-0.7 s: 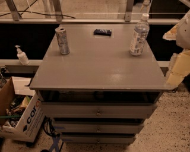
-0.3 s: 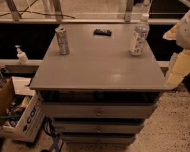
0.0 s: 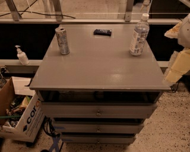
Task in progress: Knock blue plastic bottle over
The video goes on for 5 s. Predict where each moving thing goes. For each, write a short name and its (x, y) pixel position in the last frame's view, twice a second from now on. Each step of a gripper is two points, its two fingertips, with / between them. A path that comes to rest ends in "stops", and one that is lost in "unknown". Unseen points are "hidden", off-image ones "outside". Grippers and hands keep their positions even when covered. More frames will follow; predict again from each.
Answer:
clear plastic water bottle: (140, 36) (140, 36) (140, 36) (140, 36) (140, 36) (140, 36) (140, 36) (138, 36) (133, 36) (131, 33) (127, 28)
robot gripper: (166, 83)/(165, 35) (159, 71)/(168, 31) (153, 62)/(168, 30) (149, 57)/(167, 31) (146, 57)/(164, 33) (140, 53)/(159, 31) (133, 49)/(152, 30) (128, 45)/(144, 31) (126, 42)/(134, 33) (125, 39)/(129, 32) (123, 35)/(127, 27)

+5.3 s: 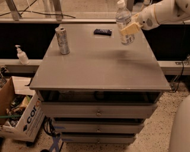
clear plastic water bottle: (125, 24) (124, 34) (126, 43) (125, 51) (124, 54) (123, 55) stops
robot gripper: (121, 33)/(125, 24) (122, 43)/(123, 33) (126, 52)/(125, 42) (127, 58)/(124, 47) (127, 61)/(123, 49) (126, 62)/(122, 49) (126, 64)/(120, 49) (130, 63)/(121, 39) (134, 60)/(128, 34) (140, 53)/(138, 30) (147, 50)/(147, 29)

